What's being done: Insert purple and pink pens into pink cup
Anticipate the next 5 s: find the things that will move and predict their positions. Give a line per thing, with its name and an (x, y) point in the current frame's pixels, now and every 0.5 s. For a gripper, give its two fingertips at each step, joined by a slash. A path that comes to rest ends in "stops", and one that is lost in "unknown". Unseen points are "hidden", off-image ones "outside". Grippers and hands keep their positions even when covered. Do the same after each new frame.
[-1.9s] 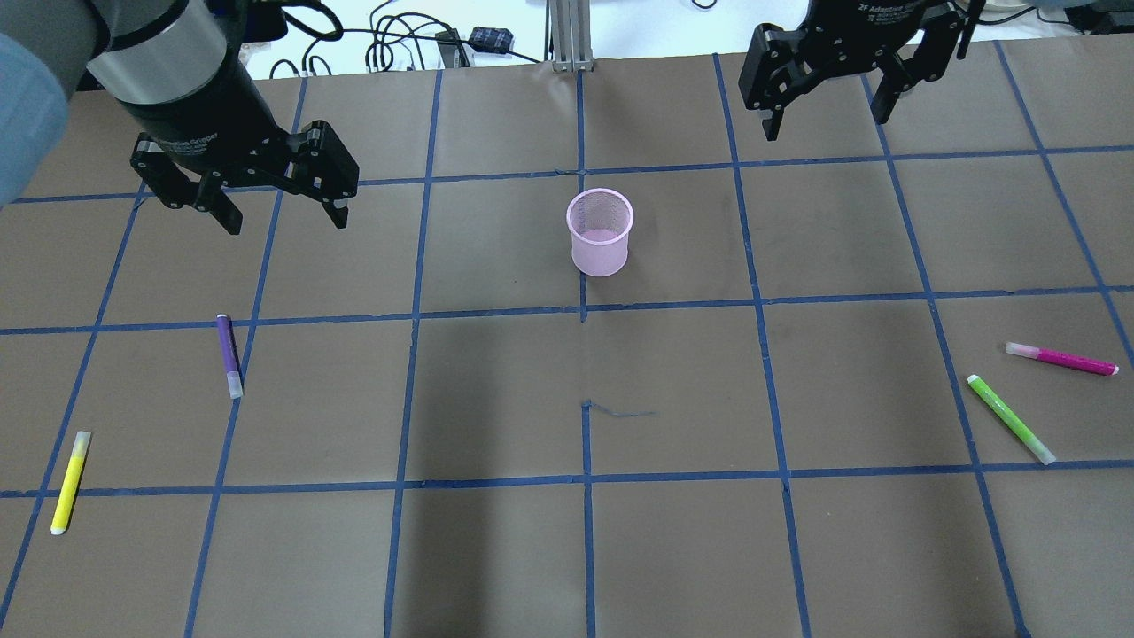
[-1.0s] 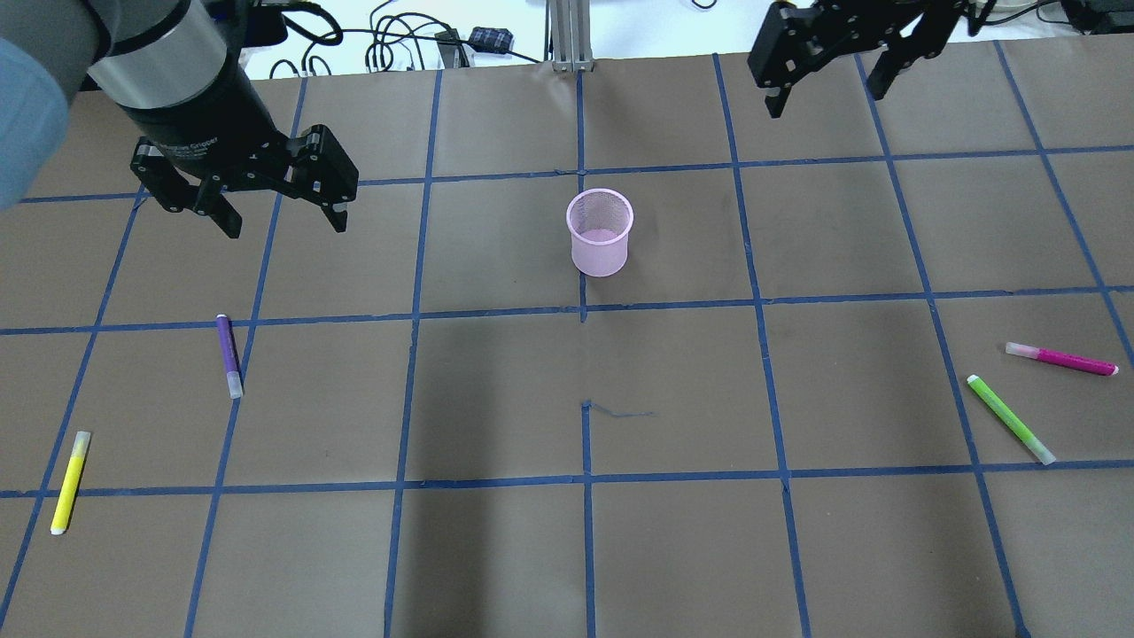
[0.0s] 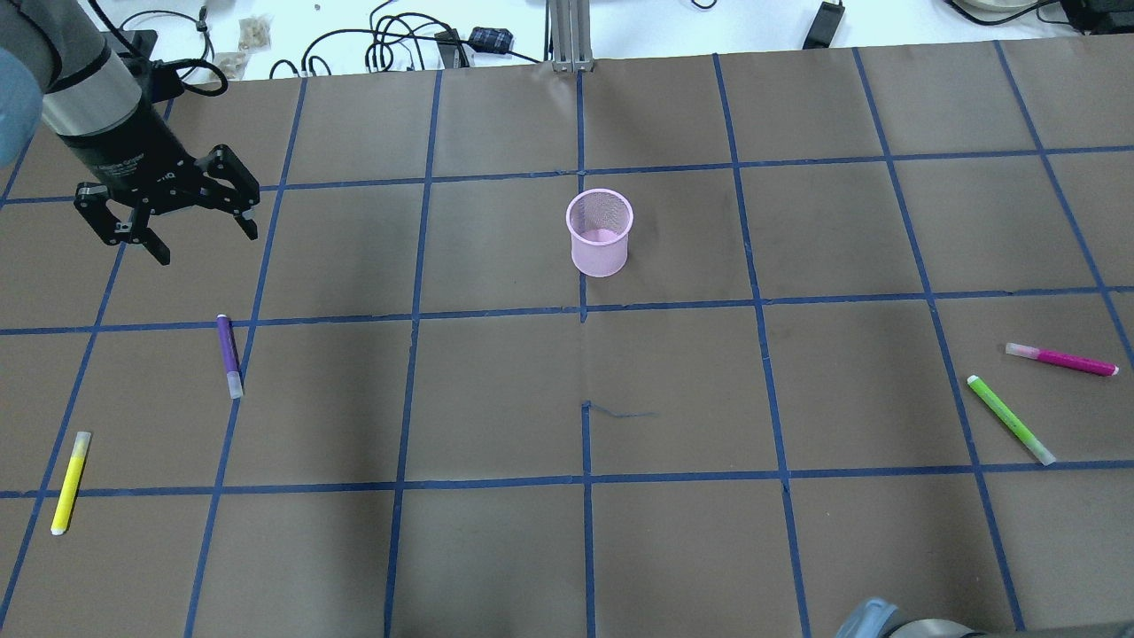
purple pen: (229, 356) (229, 356) (229, 356) (229, 356) (229, 356) (229, 356) (234, 353) (239, 350) (237, 347) (234, 344) (240, 332)
pink pen: (1061, 358) (1061, 358) (1061, 358) (1061, 358) (1061, 358) (1061, 358) (1061, 359) (1061, 360) (1065, 356) (1075, 338) (996, 259)
robot's left gripper: (173, 258)/(253, 235) (168, 270)/(237, 245) (188, 317)/(249, 288) (198, 330)/(256, 301) (198, 337)/(254, 310) (208, 343)/(248, 322) (227, 337)/(243, 328) (226, 330)/(237, 325) (221, 326)/(232, 320) (220, 323)/(231, 317) (227, 309)/(238, 303)
robot's right gripper: outside outside outside outside outside/(1130, 341) (1132, 394)/(1124, 345) (1122, 399)/(1114, 350) (1115, 396)/(1108, 357) (1111, 385)/(1108, 367) (1132, 357)/(1132, 344) (1114, 263)/(1114, 249)

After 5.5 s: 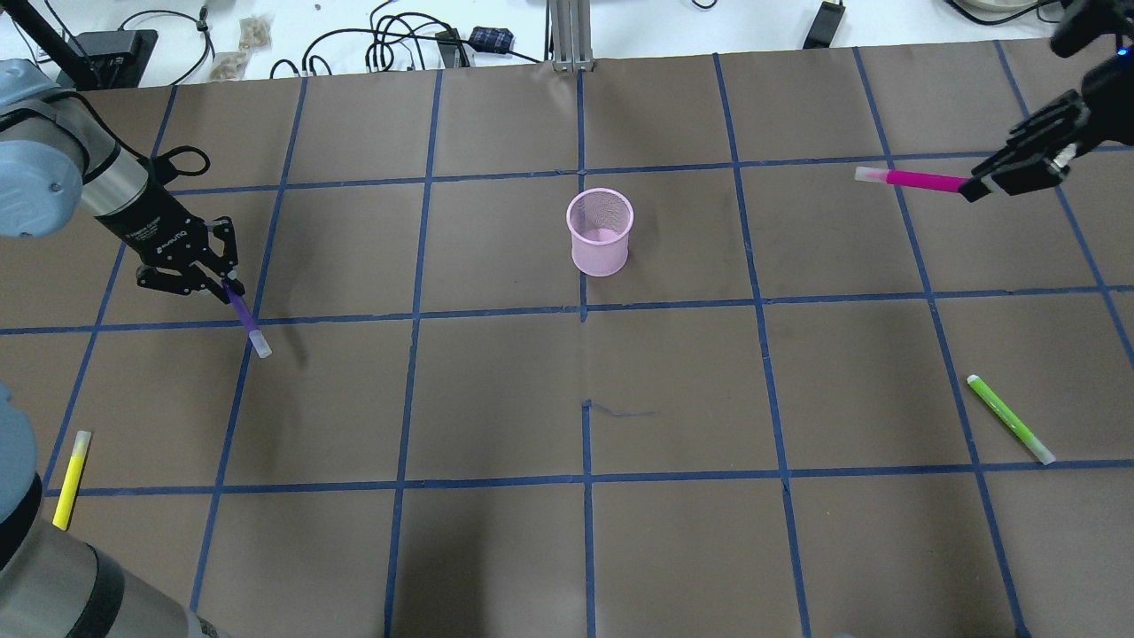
purple pen: (246, 319) (259, 305) (260, 302) (261, 300) (268, 296) (275, 288) (335, 248) (421, 199) (495, 162) (540, 151) (571, 169)
pink pen: (914, 179) (758, 172) (655, 182) (603, 218) (599, 226) stops
robot's left gripper: (231, 299)/(241, 292) (245, 282)/(256, 276) (247, 277)/(258, 271) (246, 275)/(257, 269) (254, 269)/(265, 263) (261, 261)/(272, 254) (316, 217)/(328, 212) (398, 156)/(410, 152) (475, 118)/(488, 114) (521, 112)/(534, 109) (553, 125)/(566, 122)
robot's right gripper: (969, 192)/(975, 181) (790, 182)/(803, 173) (670, 194)/(684, 185) (628, 218)/(641, 208) (622, 229)/(636, 218) (618, 221)/(660, 190) (716, 140)/(789, 104) (777, 172)/(875, 163) (787, 192)/(889, 188) stops

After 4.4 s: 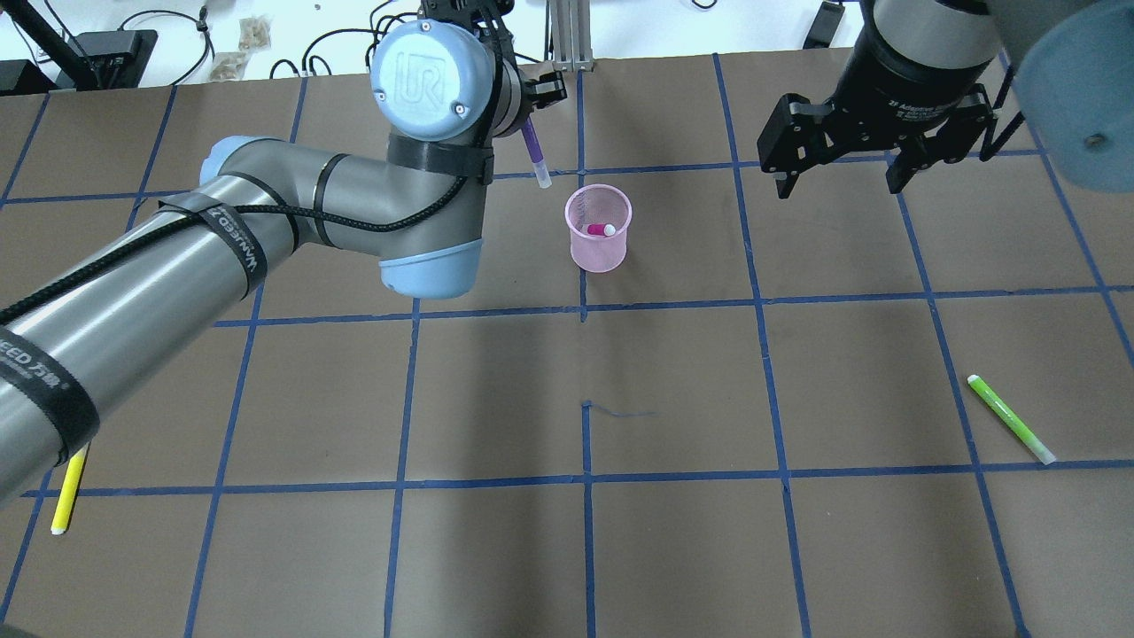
purple pen: (533, 147) (564, 165) (580, 187) (586, 211) (590, 212) stops
robot's left gripper: (513, 107)/(527, 104) (547, 122)/(559, 118) (562, 145)/(574, 142) (567, 159)/(580, 156) (573, 176)/(585, 173) (555, 180)/(593, 173) (503, 159)/(569, 147) (350, 135)/(426, 130) (260, 154)/(351, 149) (258, 181)/(349, 180) (276, 184)/(366, 181)

